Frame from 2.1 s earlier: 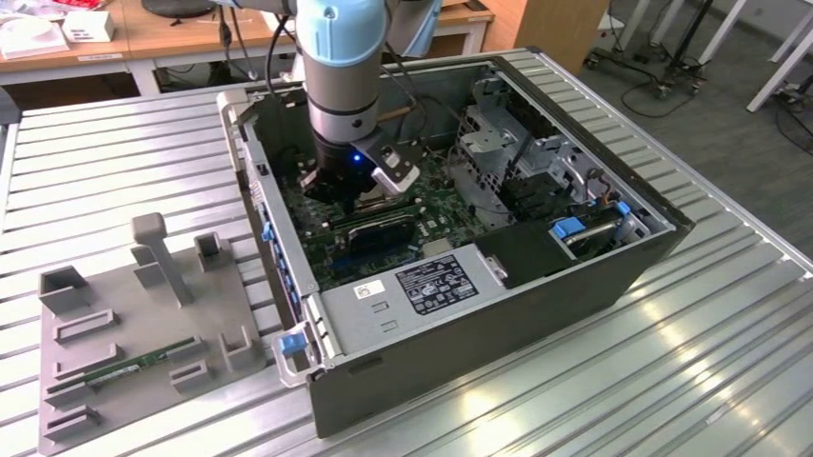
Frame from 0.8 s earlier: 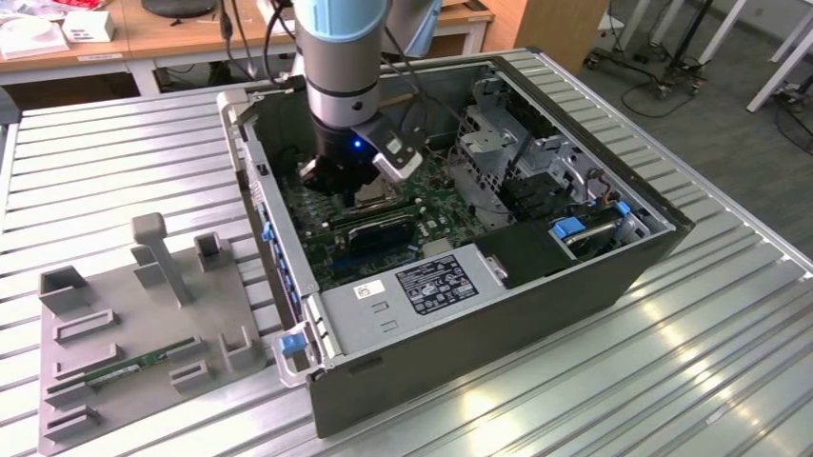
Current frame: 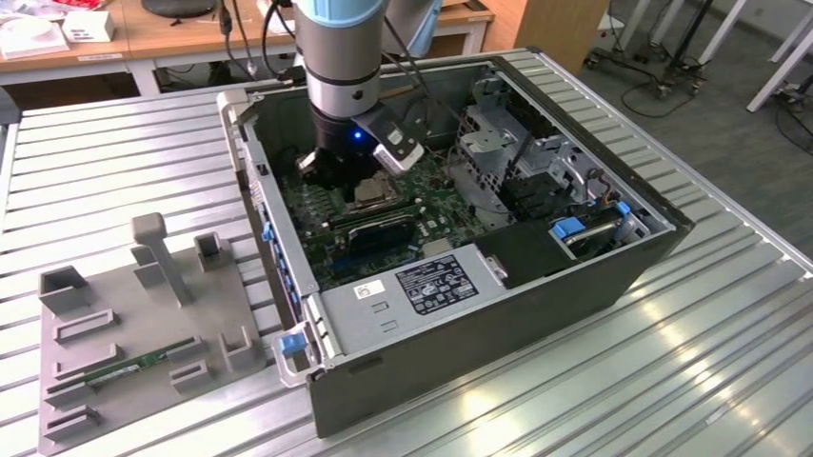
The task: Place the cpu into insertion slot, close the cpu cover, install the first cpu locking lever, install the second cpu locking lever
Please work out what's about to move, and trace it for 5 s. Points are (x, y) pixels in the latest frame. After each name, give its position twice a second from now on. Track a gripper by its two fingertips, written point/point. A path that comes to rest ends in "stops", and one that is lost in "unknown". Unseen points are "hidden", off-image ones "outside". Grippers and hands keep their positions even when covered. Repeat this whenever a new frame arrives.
gripper: (350, 201)/(349, 201) (354, 200)/(354, 200) (361, 199)/(360, 199) (366, 197)/(365, 197) (368, 196)/(368, 196) (368, 196)/(368, 196) (370, 195)/(370, 196) (373, 194)/(373, 194) (372, 191)/(372, 191) (370, 187)/(369, 187) (367, 185)/(367, 185)

